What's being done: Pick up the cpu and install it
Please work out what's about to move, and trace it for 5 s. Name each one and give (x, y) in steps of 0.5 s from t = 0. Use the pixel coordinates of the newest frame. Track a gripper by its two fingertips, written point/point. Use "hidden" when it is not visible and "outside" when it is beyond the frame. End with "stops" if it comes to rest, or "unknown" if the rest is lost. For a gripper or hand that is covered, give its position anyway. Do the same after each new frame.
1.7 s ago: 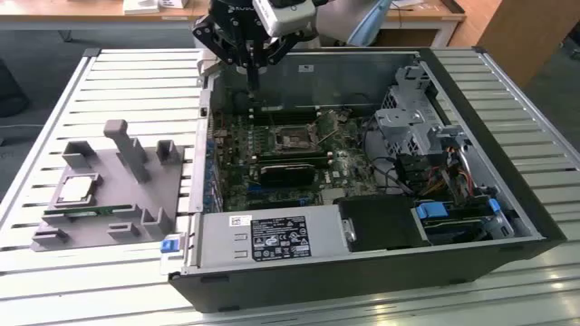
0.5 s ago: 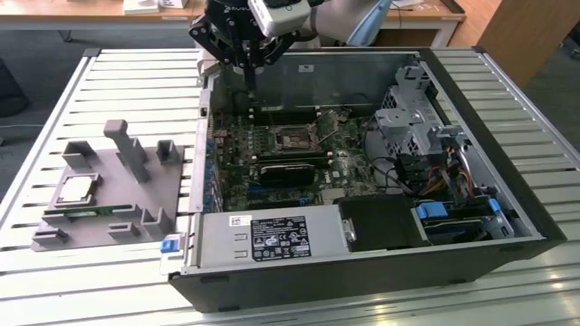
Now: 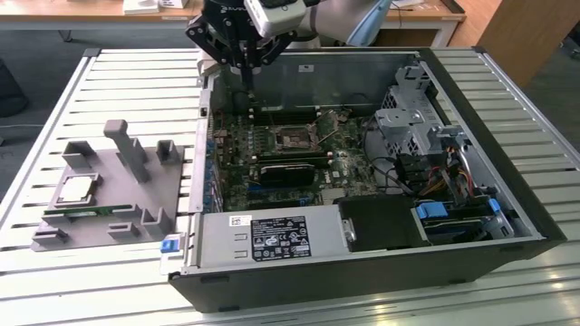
gripper: (251, 93)/(250, 93) (249, 94)/(248, 94) (247, 94)/(246, 94) (245, 94)/(245, 94) (244, 94)/(244, 94) (243, 94)/(242, 94) (242, 94)/(241, 94) (240, 94)/(240, 94) (238, 95)/(238, 95) stops

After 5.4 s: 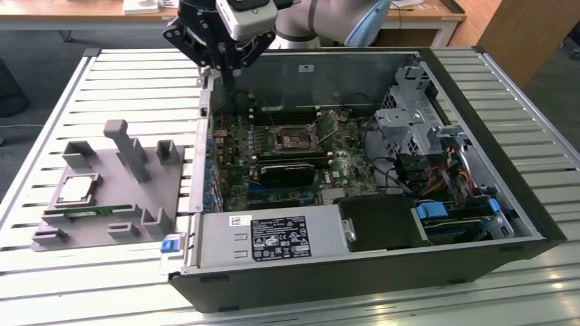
gripper: (232, 95)/(232, 95) (230, 96)/(229, 96) (227, 96)/(227, 96) (225, 96)/(224, 96) (222, 96)/(221, 96) (219, 97)/(219, 97) (217, 97)/(217, 97) (215, 97)/(215, 97) (213, 97)/(213, 97) stops

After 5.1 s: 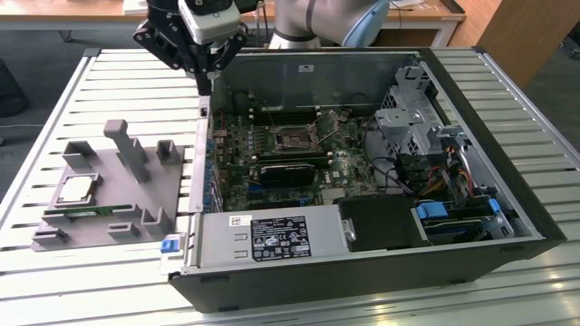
gripper: (209, 98)/(208, 98) (206, 98)/(206, 98) (204, 99)/(204, 99) (202, 99)/(202, 99) (200, 99)/(200, 99) (197, 100)/(197, 100) (195, 100)/(194, 100) (190, 100)/(190, 100) (185, 101)/(185, 101) (182, 101)/(181, 101) (177, 101)/(177, 101)

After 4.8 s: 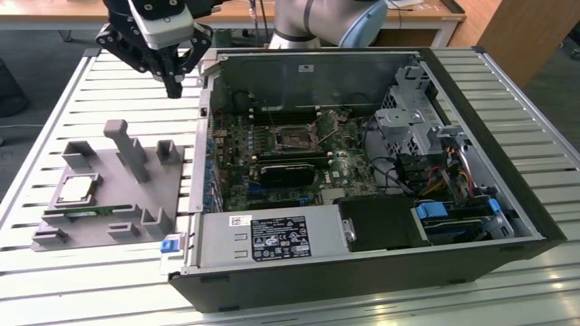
gripper: (179, 101)/(179, 101) (175, 102)/(174, 102) (171, 102)/(170, 102) (167, 102)/(166, 102) (163, 103)/(163, 103) (159, 103)/(159, 103) (156, 104)/(156, 104) (153, 104)/(152, 104) (149, 105)/(149, 105) (145, 105)/(145, 105) (142, 105)/(141, 105)

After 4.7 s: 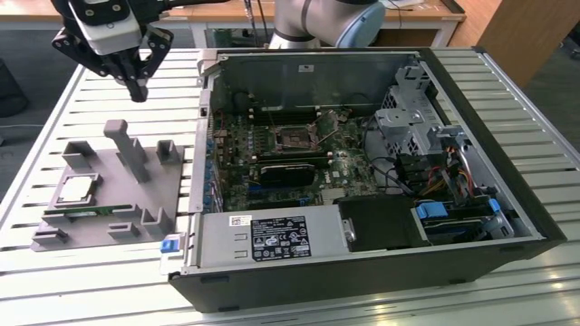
gripper: (144, 105)/(144, 105) (140, 106)/(140, 106) (137, 106)/(136, 106) (133, 106)/(133, 106) (129, 107)/(129, 107) (126, 107)/(125, 107) (122, 107)/(122, 107) (116, 108)/(116, 108) (105, 109)/(104, 109) (88, 110)/(88, 110) (71, 111)/(70, 111)

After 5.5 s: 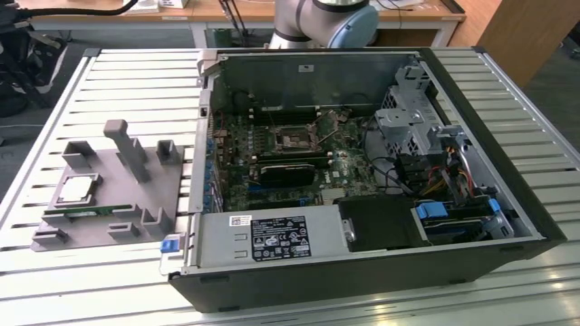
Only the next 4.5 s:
gripper: (53, 113)/(53, 113) (35, 114)/(35, 114) (20, 115)/(20, 115) (16, 116)/(15, 116) (16, 119)/(16, 119) (21, 124)/(20, 124) (24, 129)/(24, 129) (30, 134)/(25, 134) (41, 138)/(20, 138) (50, 141)/(16, 142)

